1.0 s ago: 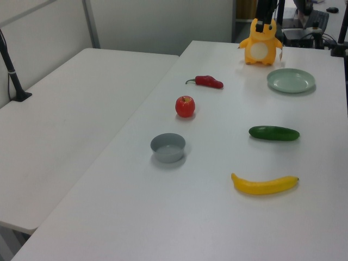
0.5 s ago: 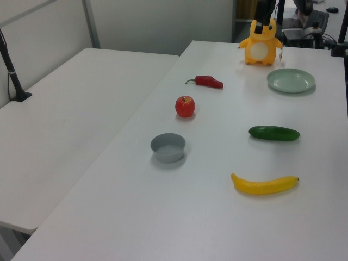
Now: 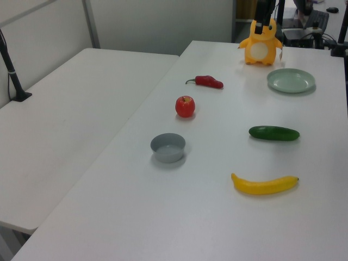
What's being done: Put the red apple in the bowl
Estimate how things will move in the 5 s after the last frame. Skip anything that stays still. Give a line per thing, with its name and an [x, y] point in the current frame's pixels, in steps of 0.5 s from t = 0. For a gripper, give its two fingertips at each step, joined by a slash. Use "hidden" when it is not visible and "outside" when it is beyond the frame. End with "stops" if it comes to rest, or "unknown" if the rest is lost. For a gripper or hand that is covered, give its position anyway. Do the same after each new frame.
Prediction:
red apple: [185, 107] [185, 107] [185, 107] [185, 107] [185, 107] [185, 107] [185, 107] [185, 107] [185, 105] [184, 94] [186, 75]
gripper: [265, 26]/[258, 34] [259, 35]/[252, 43] [224, 38]/[216, 45] [196, 57]/[186, 64] [186, 76]/[177, 84] [186, 87]/[178, 97] [185, 90]/[178, 102] [188, 97]/[181, 109] [188, 99]/[182, 110] [188, 94]/[182, 105] [188, 67]/[181, 78]

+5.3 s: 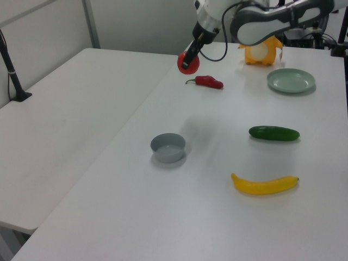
red apple: [188, 63] [198, 71] [186, 101] [175, 125] [170, 141] [169, 144] stops
gripper: [192, 57]/[184, 68] [201, 64]/[193, 75] [191, 92]/[184, 103] [177, 118]/[171, 130] [170, 136]/[165, 149] [170, 138]/[166, 152] [168, 126]/[161, 142] [176, 83]/[165, 96] [232, 33]/[216, 40] [272, 34]/[263, 42] [266, 42]/[261, 49]

